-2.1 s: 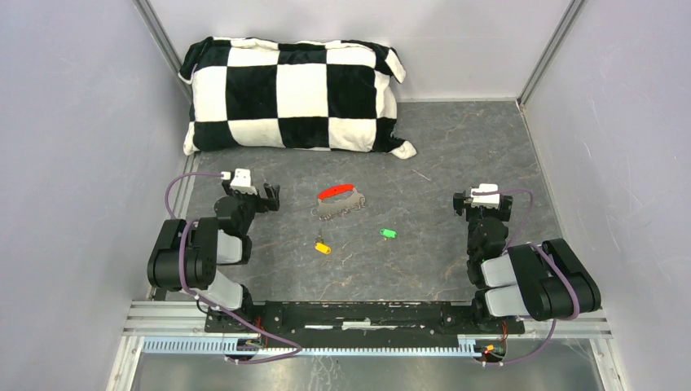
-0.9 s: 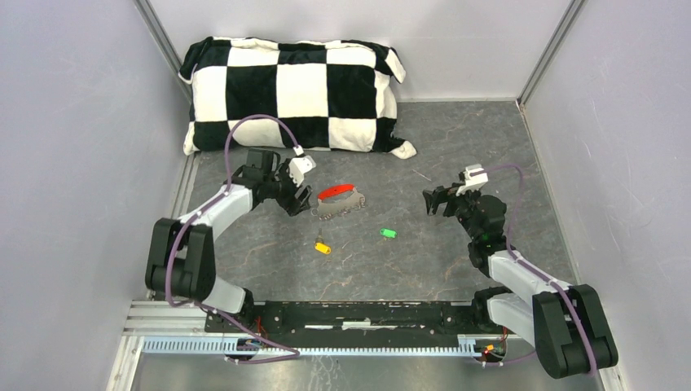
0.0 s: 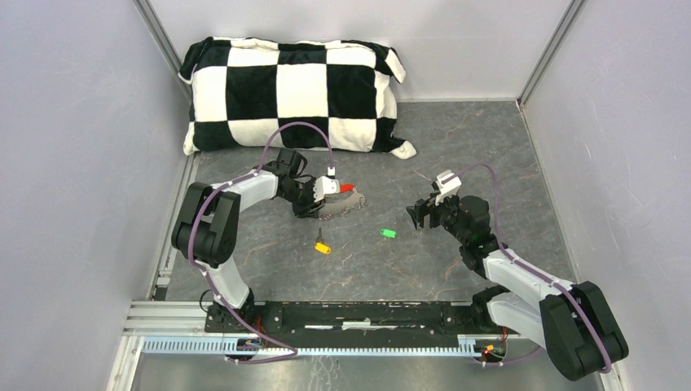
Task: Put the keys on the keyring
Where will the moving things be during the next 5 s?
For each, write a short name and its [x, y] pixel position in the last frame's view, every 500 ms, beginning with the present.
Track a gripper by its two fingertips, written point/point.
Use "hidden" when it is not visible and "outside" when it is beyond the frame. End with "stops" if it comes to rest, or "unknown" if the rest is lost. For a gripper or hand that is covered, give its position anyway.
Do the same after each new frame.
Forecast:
metal keyring with red handle: [339, 201] [340, 206] [337, 205] [334, 215] [331, 230] [333, 230] [337, 229] [330, 227] [330, 227] [331, 231] [334, 236]
robot's left gripper: [317, 208]/[318, 216] [316, 214]/[316, 214] [324, 196]/[324, 196] [329, 193]/[329, 193] [336, 212]/[336, 212] [337, 212]/[337, 212] [335, 209]/[335, 209] [335, 207]/[335, 207] [336, 199]/[336, 212] [326, 206]/[328, 228] [336, 224]/[336, 240]
robot's right gripper: [407, 207]/[429, 195] [403, 204]/[422, 192] [359, 204]/[371, 182] [339, 213]/[343, 189] [339, 213]/[341, 198] [339, 212]/[340, 205] [336, 209]/[336, 209] [334, 211]/[334, 208] [334, 213]/[334, 213] [343, 220]/[343, 220] [346, 231]/[346, 231]

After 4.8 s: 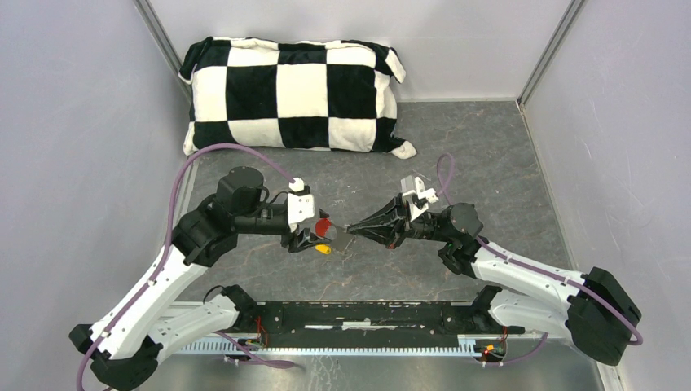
metal keyring with red handle: [335, 235] [333, 236] [335, 238] [336, 236] [330, 253] [339, 261] [350, 249] stops
robot's left gripper: [330, 218]/[331, 240] [338, 229]/[337, 241] [337, 235]/[337, 235] [333, 236]/[333, 236] [327, 241]/[327, 241] [332, 249]/[332, 249] [342, 240]/[342, 240] [345, 237]/[345, 237] [346, 236]/[346, 236] [345, 235]/[345, 235] [345, 224]/[343, 242]
robot's right gripper: [348, 227]/[348, 227] [343, 230]/[343, 230] [338, 233]/[338, 233] [335, 234]/[335, 233] [352, 235]/[352, 222] [354, 236]/[355, 224] [350, 248]/[349, 229] [347, 236]/[347, 224] [347, 237]/[348, 231] [347, 233]/[347, 233] [350, 232]/[350, 232]

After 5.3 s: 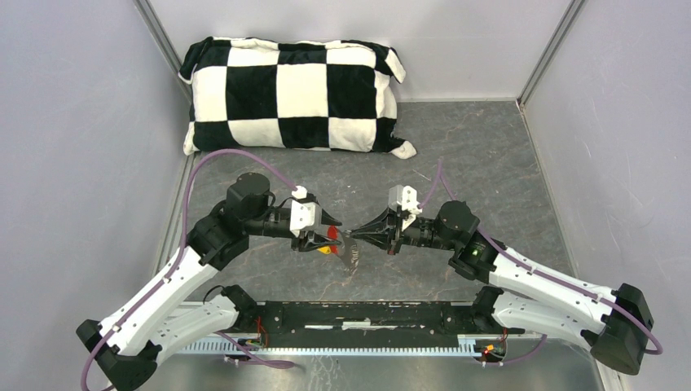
robot's left gripper: [342, 226]/[341, 242] [343, 230]/[343, 239] [344, 234]/[343, 241] [343, 233]/[343, 233] [343, 233]/[343, 233] [342, 226]/[342, 226] [342, 226]/[342, 226] [343, 224]/[343, 224] [342, 229]/[342, 229] [337, 240]/[337, 240] [335, 244]/[335, 244]
robot's right gripper: [350, 232]/[350, 232] [347, 232]/[347, 232] [346, 234]/[346, 234] [346, 233]/[346, 233] [346, 232]/[346, 232] [347, 230]/[352, 213] [354, 242]/[360, 224] [346, 249]/[348, 239] [344, 252]/[347, 239] [368, 240]/[384, 217] [388, 244]/[404, 239]

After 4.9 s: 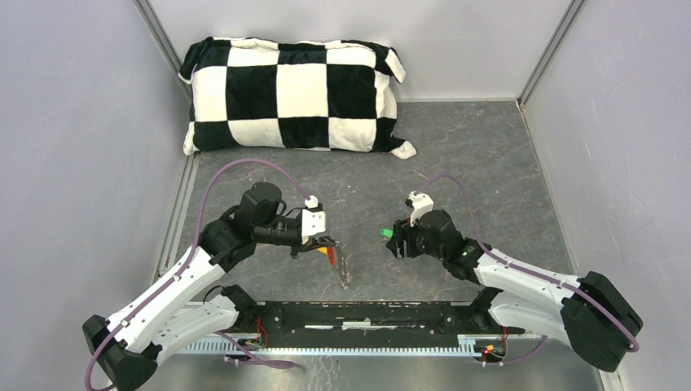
robot's right gripper: [388, 243]/[404, 237] [387, 243]/[401, 241] [386, 237]/[395, 236] [389, 234]/[394, 233] [387, 232]/[394, 231] [388, 230]/[388, 230] [382, 218]/[403, 208] [387, 210]/[413, 198] [382, 233]/[401, 222] [380, 232]/[393, 226] [383, 231]/[389, 228]

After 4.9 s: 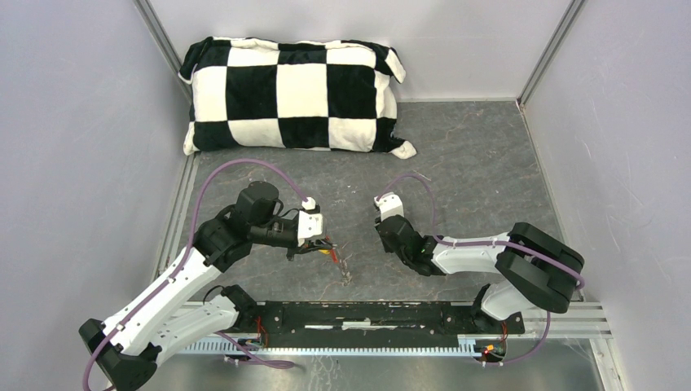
key with green tag: hidden hidden [385, 235] [376, 242] [353, 258] [350, 263] [353, 260] [352, 260] [351, 266] stops
robot's left gripper: [332, 247]/[332, 247] [332, 246]/[332, 246] [332, 246]/[332, 246] [333, 251]/[333, 251] [334, 255]/[334, 255] [334, 259]/[334, 259] stops
robot's right gripper: [383, 231]/[389, 229] [384, 230]/[387, 229] [392, 231]/[392, 231] [375, 239]/[375, 239] [354, 248]/[354, 248] [351, 257]/[351, 257] [353, 255]/[353, 255] [353, 259]/[353, 259] stops

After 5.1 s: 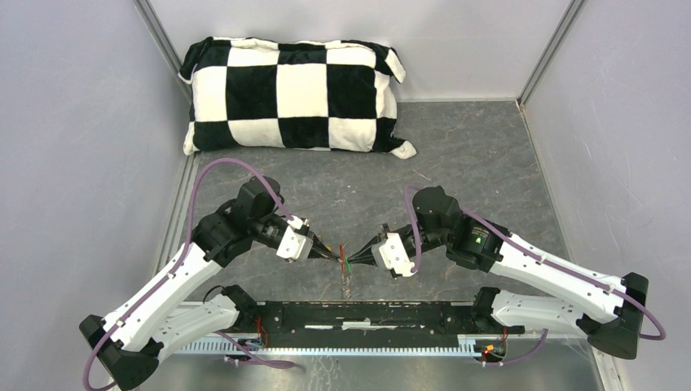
key with green tag: [348, 266] [345, 265] [342, 260] [340, 257] [344, 253] [348, 256] [348, 262] [347, 262] [348, 258] [351, 250] [351, 247]
robot's right gripper: [348, 261]/[348, 261] [346, 261]/[346, 261] [342, 258]/[342, 258] [341, 252]/[341, 252] [344, 249]/[344, 249] [349, 253]/[349, 253] [349, 257]/[349, 257] [349, 258]/[349, 258] [349, 257]/[349, 257] [354, 241]/[354, 241] [352, 245]/[352, 245]

